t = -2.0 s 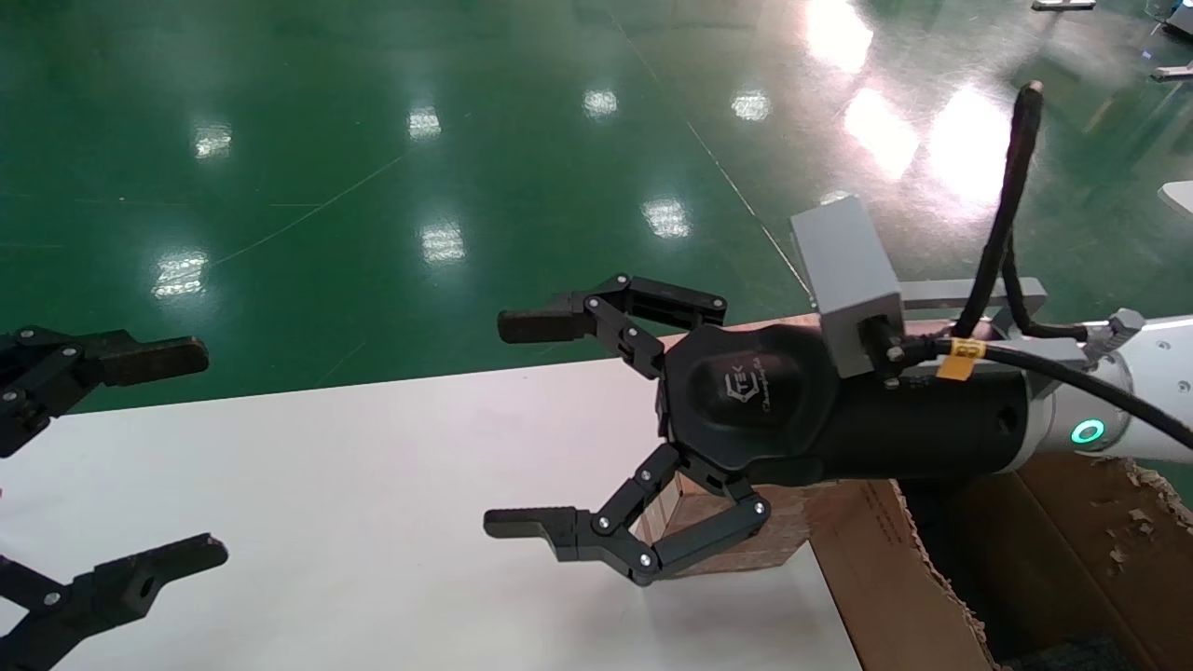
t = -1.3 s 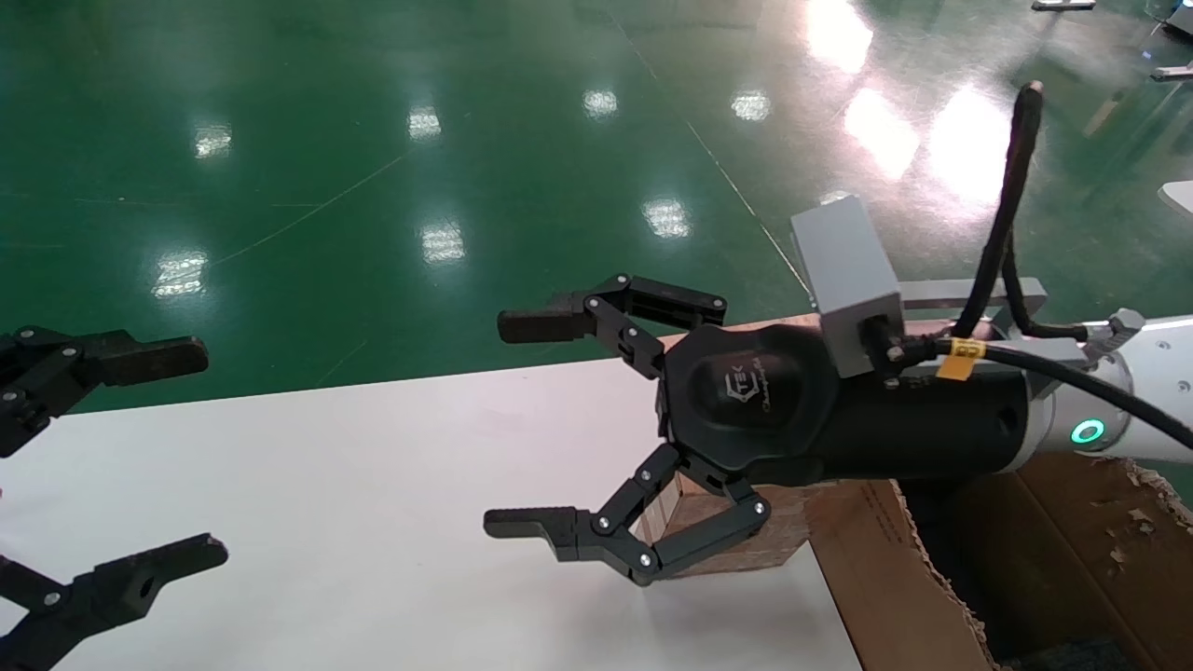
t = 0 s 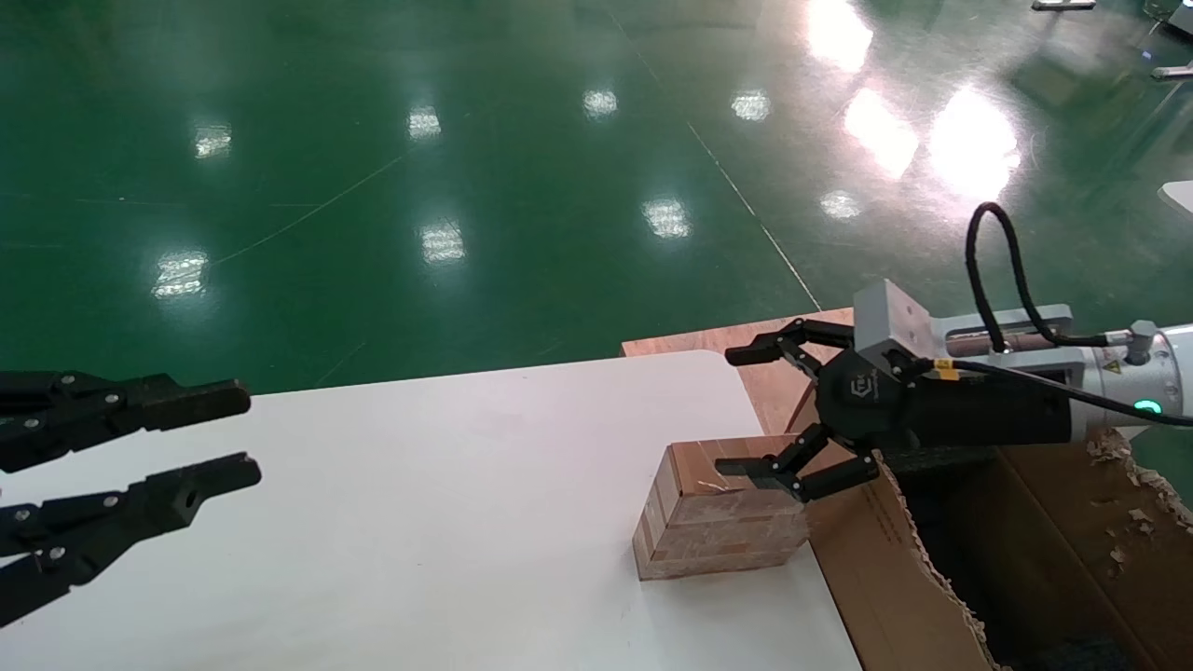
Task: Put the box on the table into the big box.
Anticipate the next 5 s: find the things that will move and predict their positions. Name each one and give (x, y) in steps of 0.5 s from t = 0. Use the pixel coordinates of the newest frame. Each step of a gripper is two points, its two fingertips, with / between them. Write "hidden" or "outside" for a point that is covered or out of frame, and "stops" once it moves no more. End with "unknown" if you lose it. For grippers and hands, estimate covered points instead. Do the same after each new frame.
small brown cardboard box: (731, 507) (731, 507) (731, 507) (731, 507) (731, 507) (731, 507) (742, 499) (872, 399) (1003, 298) (1075, 313) (1108, 406)
robot's left gripper: (127, 481)/(121, 402) (134, 449)/(132, 427) (134, 442)/(133, 434) (134, 442)/(133, 434) (134, 443)/(133, 432) (132, 462)/(128, 415) (116, 505)/(107, 386) (95, 536)/(85, 369) stops
robot's right gripper: (710, 469)/(715, 381) (722, 488)/(727, 405) (734, 501)/(737, 420) (738, 505)/(740, 426) (741, 507)/(743, 428) (737, 502)/(739, 432) (728, 488)/(730, 444) (709, 394)/(715, 363) (932, 213)/(951, 184) (1098, 362)/(1126, 343) (1169, 379)/outside

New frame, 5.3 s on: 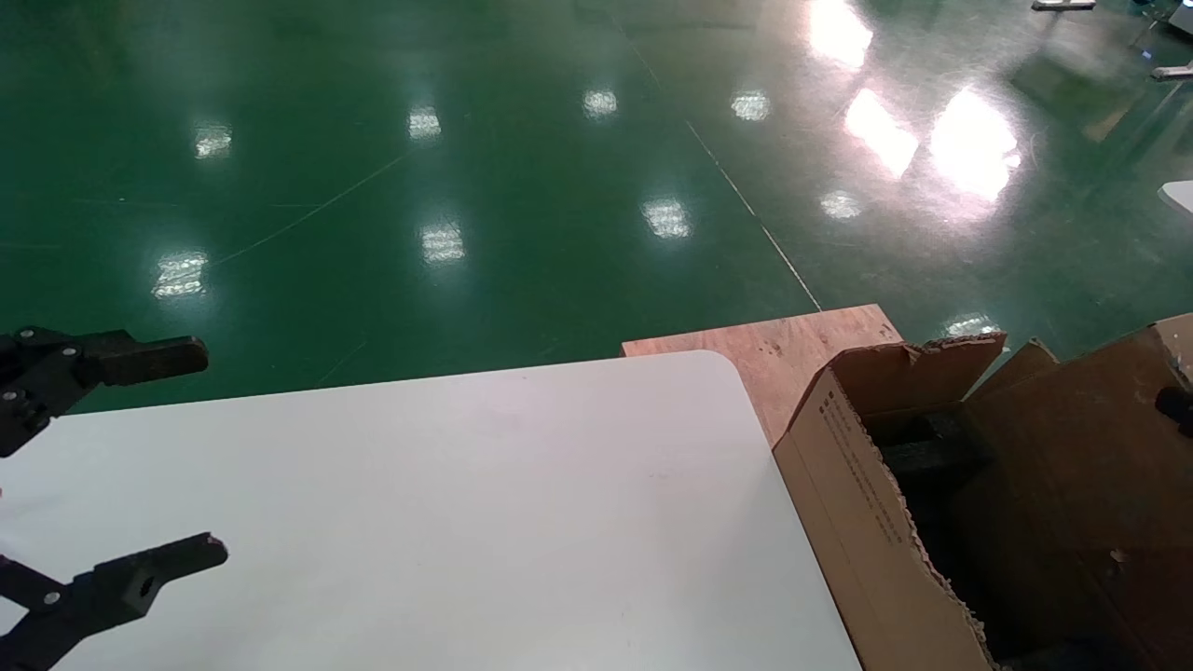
small brown cardboard box: (1128, 462) (1121, 481) (1114, 495) (1101, 493) (1087, 492) (1077, 494) (1078, 490) (1097, 519) (1106, 535) (1105, 537) (1111, 545)
robot's right gripper: (1173, 393)/outside (1163, 420)/outside (1145, 436)/(1176, 430) (1127, 446)/(1157, 441) (1092, 445)/(1117, 441) (1081, 437)/(1103, 431) (1097, 445)/(1120, 438) (1137, 479)/(1163, 473) (1130, 475)/(1155, 467) (1133, 479)/(1157, 470) (1142, 486)/(1166, 477)

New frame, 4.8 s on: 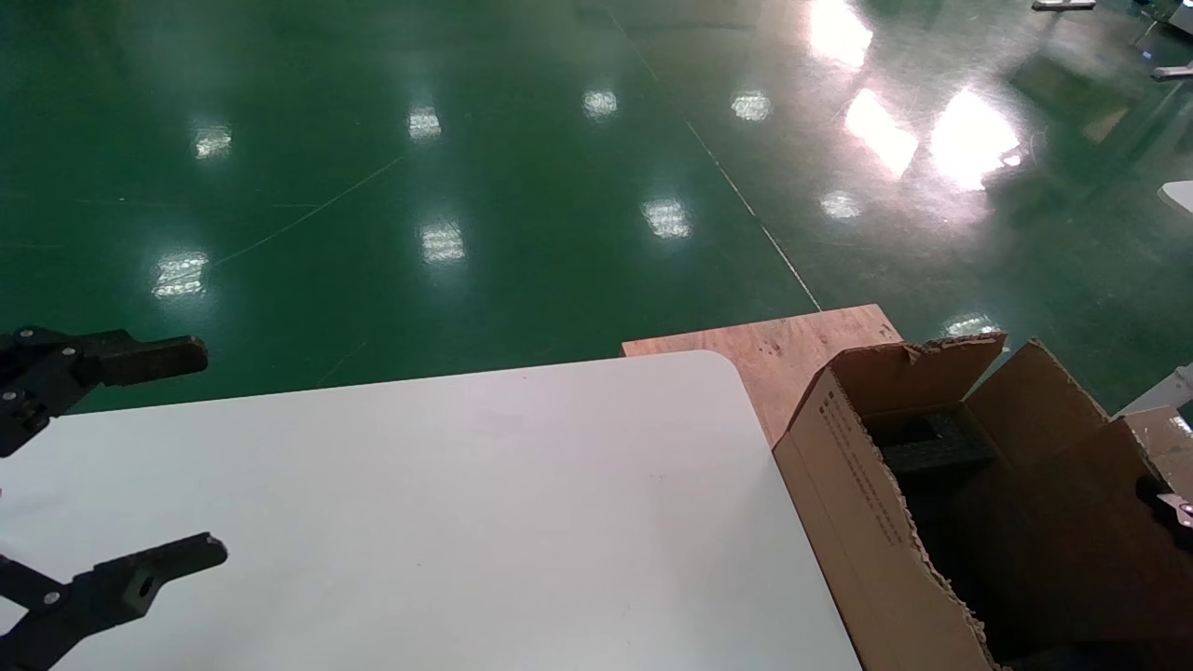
small brown cardboard box: (1111, 542) (1111, 548) (1113, 554) (1107, 555) (1122, 557) (1098, 542) (1012, 585) stops
robot's right gripper: (1140, 483)/(1164, 474) (1138, 488)/(1161, 480) (1140, 499)/(1163, 491) (1140, 505)/(1163, 498) (1157, 507)/(1180, 500) (1155, 509)/(1188, 499) (1138, 506)/(1191, 487) (1016, 435)/(1070, 394) (866, 394)/(910, 334) (852, 389)/(894, 325) (794, 364)/(825, 282)

